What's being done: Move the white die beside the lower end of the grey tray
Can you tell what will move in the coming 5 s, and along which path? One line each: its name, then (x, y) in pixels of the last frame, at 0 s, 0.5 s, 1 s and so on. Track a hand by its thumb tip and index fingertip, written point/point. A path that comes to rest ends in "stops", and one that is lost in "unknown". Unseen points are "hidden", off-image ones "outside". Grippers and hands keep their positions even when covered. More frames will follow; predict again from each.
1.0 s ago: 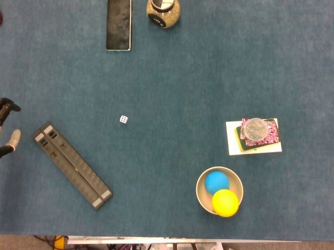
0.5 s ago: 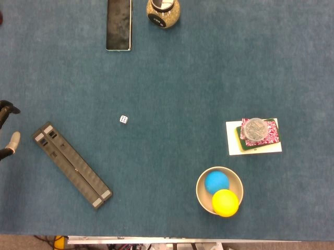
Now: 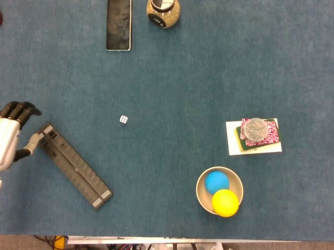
white five-fingered robot hand: (41, 135)/(41, 114) (77, 137)/(83, 117) (103, 138)/(111, 119) (111, 131)/(118, 114) (115, 128)/(123, 113) (118, 127)/(126, 112) (124, 126)/(131, 112) (124, 124)/(129, 113) (123, 124)/(126, 115) (124, 124)/(127, 116) (121, 117)/(123, 109)

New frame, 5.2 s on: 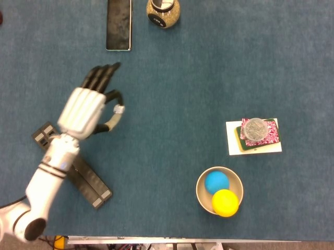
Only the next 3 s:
white die: (119, 109) (118, 111) (123, 141) (120, 192) (125, 192) stops
white five-fingered robot hand: (118, 114)/(121, 105) (112, 122)/(113, 97) (104, 125)/(105, 80) (89, 132)/(89, 92) (61, 126)/(61, 93) (25, 117)/(23, 89) outside

